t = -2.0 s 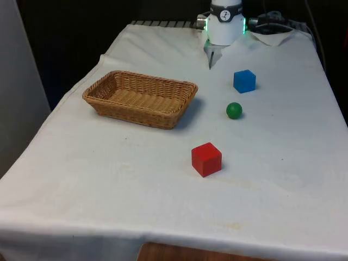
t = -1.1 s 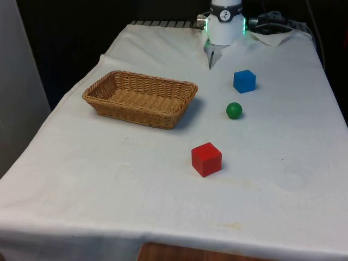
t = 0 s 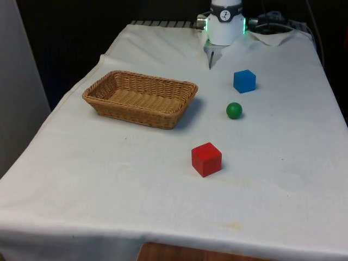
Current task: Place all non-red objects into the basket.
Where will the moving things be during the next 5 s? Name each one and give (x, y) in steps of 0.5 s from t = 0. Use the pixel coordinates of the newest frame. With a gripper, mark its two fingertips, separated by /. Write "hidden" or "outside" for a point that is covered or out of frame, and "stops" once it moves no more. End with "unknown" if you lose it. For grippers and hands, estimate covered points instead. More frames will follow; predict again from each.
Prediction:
robot gripper: outside outside outside outside outside outside outside (228, 15)/(260, 8) (229, 25)/(261, 18) (232, 35)/(263, 28) (235, 46)/(265, 38)

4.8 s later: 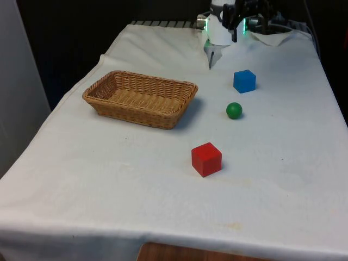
blue cube: (245, 81) (245, 81) (245, 81) (245, 81) (245, 81) (245, 81) (245, 81) (245, 80) (246, 78) (246, 77) (249, 65)
robot gripper: (235, 42)/(265, 34) (235, 54)/(265, 47) (235, 58)/(264, 50) (233, 70)/(262, 62) (232, 76)/(261, 69) (232, 82)/(260, 75) (231, 88)/(259, 82) (232, 87)/(258, 81) (234, 86)/(256, 81) (236, 85)/(255, 80) (238, 73)/(258, 69)

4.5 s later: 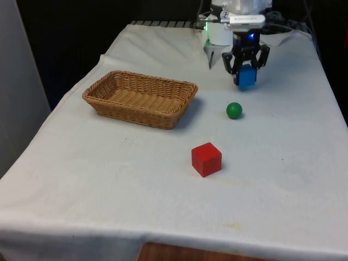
blue cube: (246, 77) (249, 65) (251, 53) (253, 41) (252, 43) (238, 47) (221, 52) (204, 57) (186, 61) (174, 67) (161, 72)
robot gripper: (236, 85)/(255, 80) (238, 73)/(258, 69) (240, 62)/(260, 57) (241, 51)/(263, 46) (240, 52)/(262, 47) (226, 57)/(247, 52) (211, 62)/(231, 57) (195, 67)/(215, 63) (177, 72)/(197, 68) (164, 77)/(184, 73) (151, 81)/(171, 79)

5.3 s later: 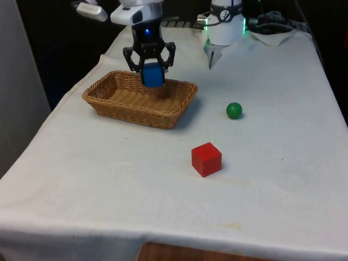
blue cube: (153, 75) (144, 82) (135, 89) (135, 94) stops
robot gripper: (144, 84)/(164, 82) (134, 90)/(155, 89) (125, 96)/(145, 95) (120, 98)/(146, 96) (116, 95)/(148, 94) (119, 88)/(153, 85) (125, 80)/(159, 75) (137, 69)/(172, 64) (150, 58)/(186, 53) (158, 52)/(195, 48) (171, 46)/(207, 43)

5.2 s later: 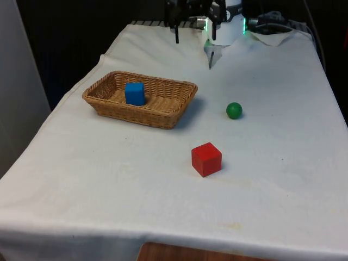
robot gripper: (177, 43)/(214, 40) (201, 44)/(238, 40) (219, 55)/(254, 48) (224, 65)/(260, 58) (230, 75)/(265, 68) (232, 85)/(267, 79) (219, 99)/(254, 95) (219, 104)/(253, 99) (221, 107)/(255, 102) (221, 111)/(255, 107) (222, 115)/(254, 111)

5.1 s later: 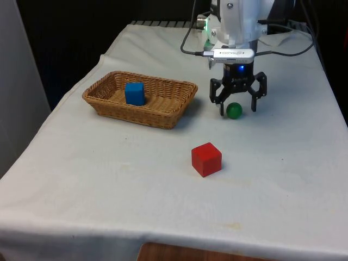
green ball: (234, 110) (237, 110) (239, 96) (240, 85) (228, 83) (209, 84) (189, 85) (172, 88) (164, 97) (162, 101) (160, 105)
robot gripper: (222, 115)/(254, 111) (229, 118)/(247, 115) (230, 103)/(249, 101) (231, 94)/(250, 91) (219, 91)/(239, 89) (200, 92)/(219, 90) (179, 92)/(199, 90) (163, 95)/(183, 93) (154, 104)/(174, 103) (150, 104)/(176, 103) (145, 104)/(178, 102)

